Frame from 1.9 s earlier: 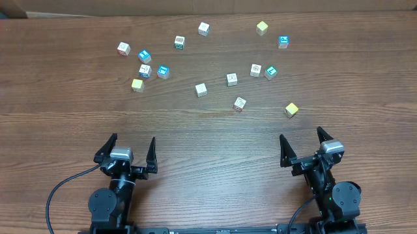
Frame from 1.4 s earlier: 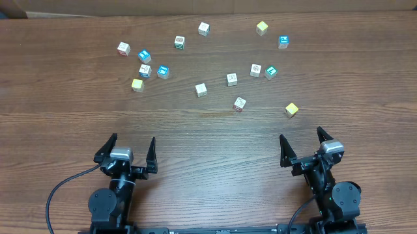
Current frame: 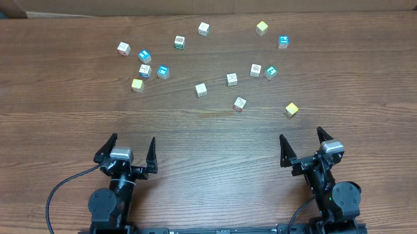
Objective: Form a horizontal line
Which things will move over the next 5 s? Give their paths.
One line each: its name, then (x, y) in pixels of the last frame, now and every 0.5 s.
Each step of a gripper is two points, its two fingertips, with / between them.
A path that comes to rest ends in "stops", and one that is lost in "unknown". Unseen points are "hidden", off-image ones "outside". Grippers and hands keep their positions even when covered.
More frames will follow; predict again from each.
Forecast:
robot's right gripper: (284, 136)/(317, 128) (283, 134)/(316, 124) (304, 125)/(345, 112) (312, 81)/(361, 67) (297, 38)/(340, 28) (299, 44)/(330, 42) (296, 79)/(312, 81) (283, 104)/(304, 109) (285, 110)/(299, 116) (288, 108)/(298, 112) (290, 109)/(298, 112)

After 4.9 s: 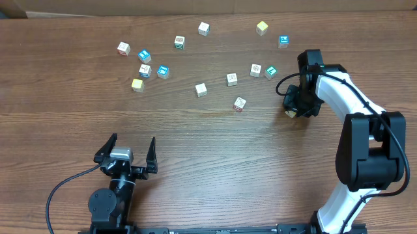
yellow-topped block: (293, 110) (295, 111) (296, 114) (278, 124) (257, 133) (240, 138) (232, 140) stops
robot's right gripper: (290, 109)/(298, 112) (291, 109)/(302, 112) (294, 113)/(302, 115) (282, 123)/(290, 125) (250, 135)/(258, 135) (235, 143)/(244, 142) (226, 137)/(236, 136) (229, 140)/(239, 139) (229, 138)/(237, 137) stops

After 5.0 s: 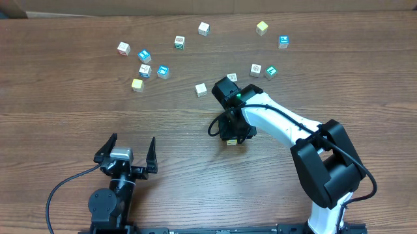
robot's right gripper: (227, 137)/(239, 136) (229, 137)/(237, 136) (226, 137)/(239, 136) (229, 137)/(237, 136) (233, 137)/(240, 136) (233, 130)/(240, 129) (228, 137)/(243, 135) (230, 137)/(239, 136) (223, 136)/(242, 134) (217, 91)/(249, 92) (224, 95)/(254, 96)

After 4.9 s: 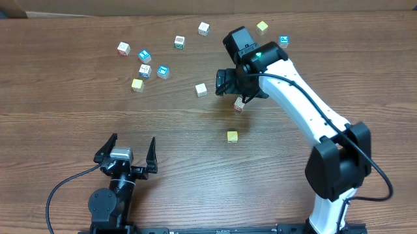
robot's right gripper: (223, 91)/(253, 92) (228, 100)/(255, 101) (232, 105)/(251, 105) (234, 105)/(247, 105) (230, 104)/(249, 105) (237, 106)/(245, 107) (240, 109)/(246, 110) (232, 111)/(238, 111) (204, 130)/(210, 129) (204, 143)/(210, 142) (203, 143)/(210, 142)

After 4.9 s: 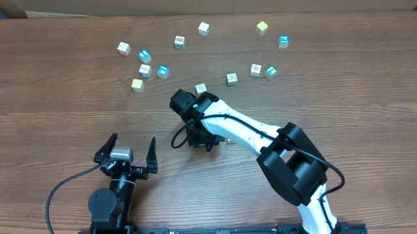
robot's right gripper: (203, 143)/(210, 142) (203, 144)/(210, 142) (204, 144)/(210, 143) (203, 144)/(211, 143) (203, 144)/(211, 143) (203, 145)/(211, 143) (203, 144)/(211, 143) (203, 143)/(214, 141) (204, 142)/(211, 141) (206, 139)/(214, 138) (211, 139)/(218, 138)

